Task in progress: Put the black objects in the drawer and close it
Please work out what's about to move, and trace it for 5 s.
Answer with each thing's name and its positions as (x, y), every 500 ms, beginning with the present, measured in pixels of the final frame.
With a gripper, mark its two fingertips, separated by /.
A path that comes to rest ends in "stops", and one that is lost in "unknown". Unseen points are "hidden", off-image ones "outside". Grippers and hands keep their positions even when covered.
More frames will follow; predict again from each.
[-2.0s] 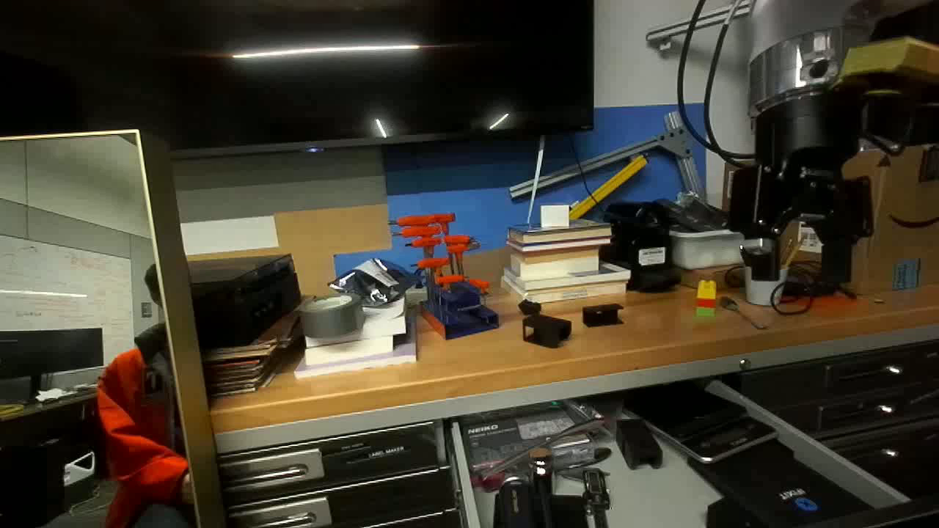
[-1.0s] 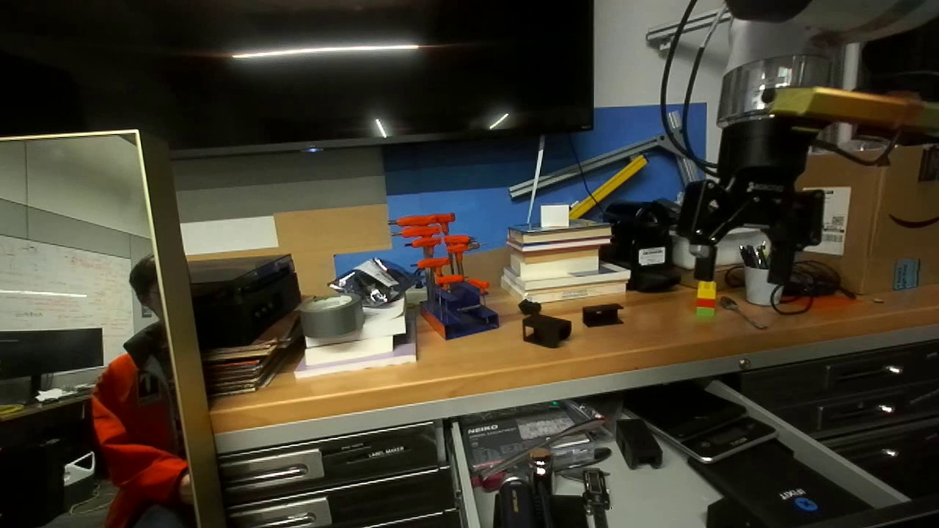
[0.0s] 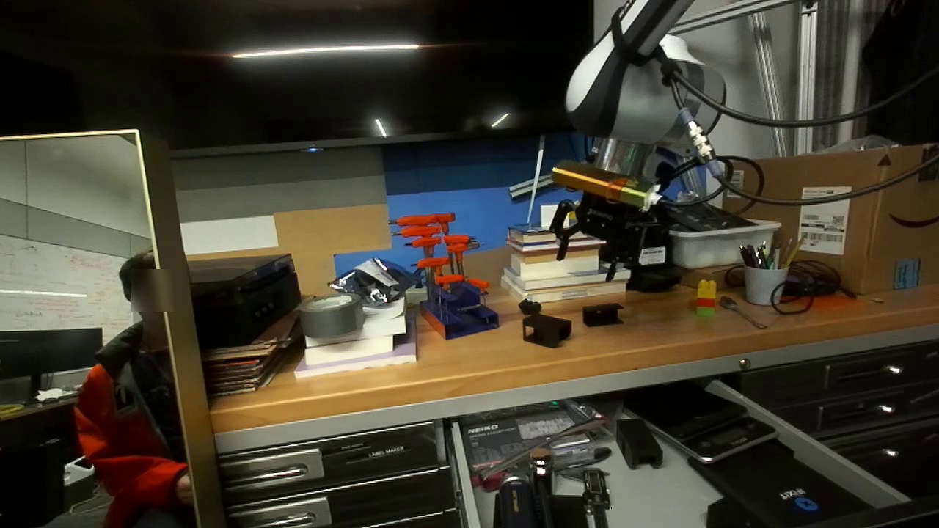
black rectangular bracket: (602, 315) (602, 315) (602, 315) (602, 315) (600, 315) (596, 313) (592, 316) (595, 318) (603, 321) (656, 334) (706, 375)
gripper: (609, 279)/(563, 261) (612, 274)/(578, 255) (633, 286)/(607, 265) (629, 311)/(605, 292) (627, 324)/(605, 304) (624, 326)/(602, 307) (613, 330)/(589, 312) (610, 329)/(595, 320) (610, 329)/(605, 327) (666, 342)/(659, 342) (716, 385)/(706, 387)

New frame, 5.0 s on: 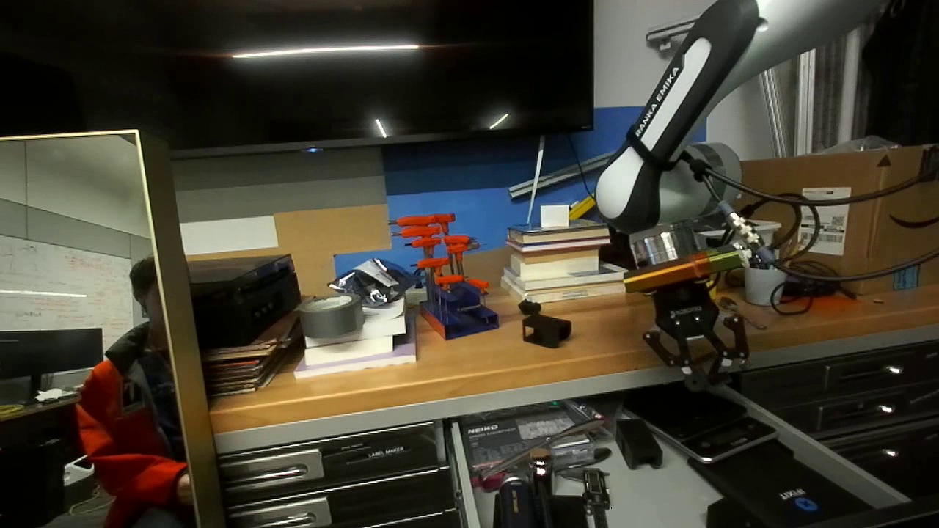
black rectangular bracket: (706, 375) (695, 419) (685, 463) (683, 472) (685, 478) (677, 477) stops
gripper: (716, 385)/(706, 387) (721, 455)/(710, 456) (695, 480)/(685, 481) (676, 481)/(669, 482) (690, 492)/(684, 493) (675, 483)/(669, 485) (671, 484)/(659, 487) (688, 468)/(651, 472) (679, 415)/(630, 416) (625, 351)/(573, 350) (588, 329)/(535, 324)

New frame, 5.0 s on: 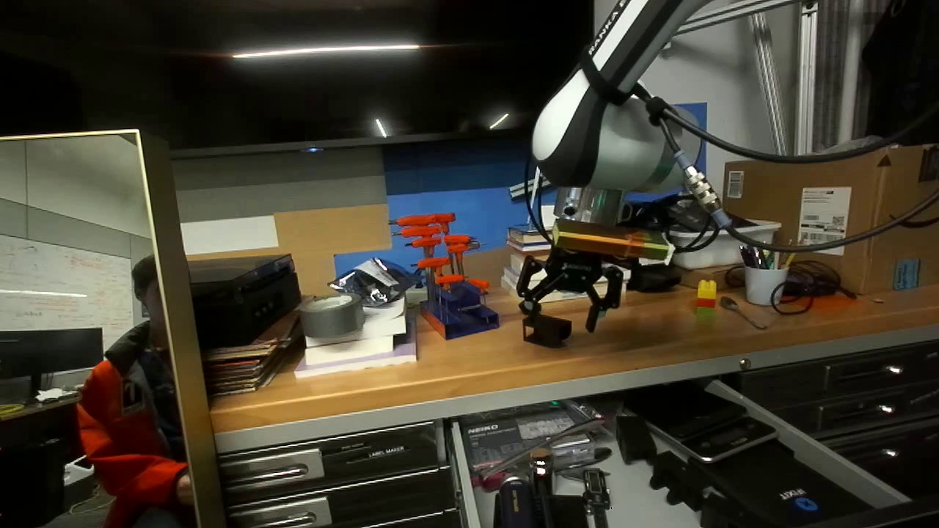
black hollow box-shaped mount: (546, 330) (546, 330) (546, 330) (546, 330) (546, 330) (542, 330) (544, 329) (543, 330) (534, 327) (558, 338) (587, 377)
gripper: (588, 329)/(535, 324) (576, 331)/(525, 317) (566, 324)/(520, 307) (558, 318)/(511, 313) (551, 303)/(508, 312) (570, 320)/(537, 338) (577, 321)/(549, 341) (562, 324)/(538, 345) (549, 333)/(536, 346) (572, 342)/(558, 353) (619, 369)/(600, 377)

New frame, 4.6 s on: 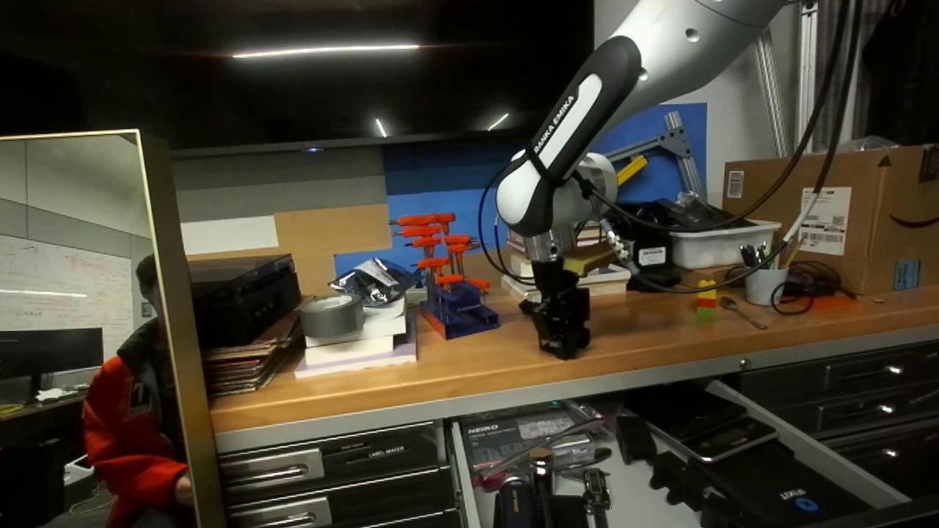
black hollow box-shaped mount: (563, 340) (593, 386) (622, 433) (640, 468) (639, 482) (643, 495) (638, 492) stops
gripper: (580, 347)/(565, 357) (629, 378)/(609, 385) (667, 436)/(642, 441) (668, 488)/(640, 492) (655, 495)/(626, 498) (658, 511)/(628, 514) (653, 486)/(609, 488) (639, 428)/(588, 433) (610, 354)/(559, 361) (577, 306)/(529, 306) (568, 308)/(526, 304)

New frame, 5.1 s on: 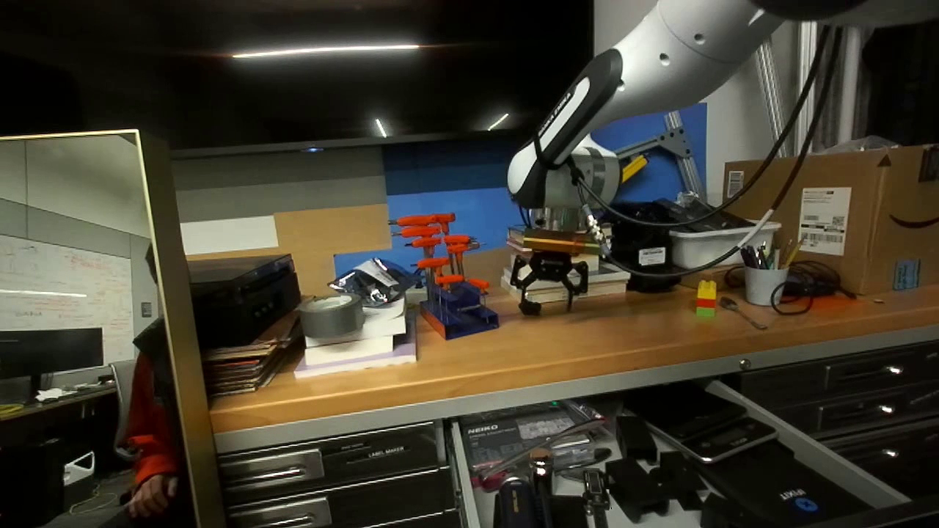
small black plastic piece: (530, 308) (530, 308) (530, 308) (530, 308) (531, 307) (536, 306) (555, 306) (576, 310) (591, 317) (591, 315) (611, 318)
gripper: (568, 310)/(526, 306) (561, 310)/(522, 304) (554, 311)/(518, 304) (549, 314)/(514, 307) (547, 315)/(526, 311) (544, 314)/(532, 312) (562, 314)/(550, 313) (592, 318)/(579, 318) (602, 326)/(588, 326) (598, 326)/(584, 326) (618, 328)/(602, 327)

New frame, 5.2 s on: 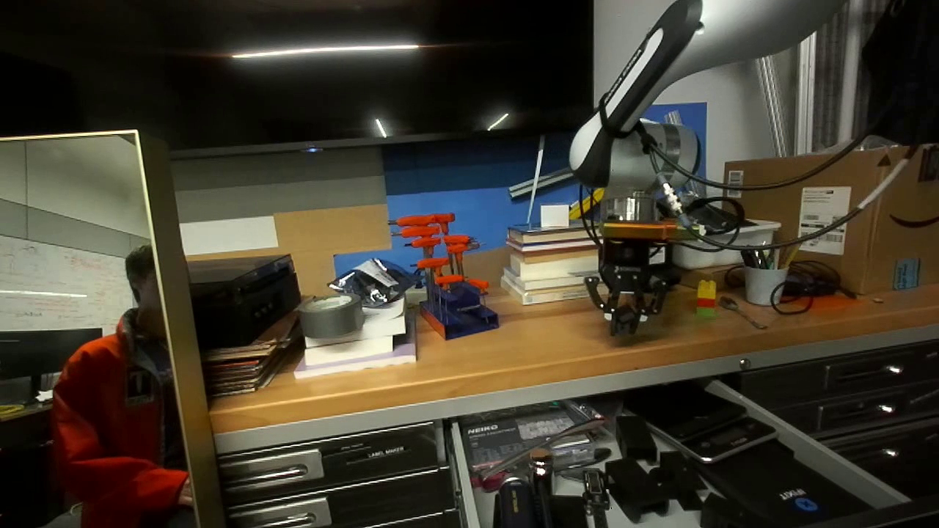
small black plastic piece: (624, 321) (658, 385) (681, 477) hidden (656, 515) hidden hidden hidden hidden hidden hidden
gripper: (633, 336)/(616, 335) (673, 388)/(651, 387) (706, 522)/(677, 520) (661, 527)/(634, 525) (660, 498)/(635, 496) (689, 522)/(664, 519) outside/(657, 527) (708, 524)/(631, 507) (701, 500)/(623, 479) (724, 516)/(647, 485) outside/(679, 519)

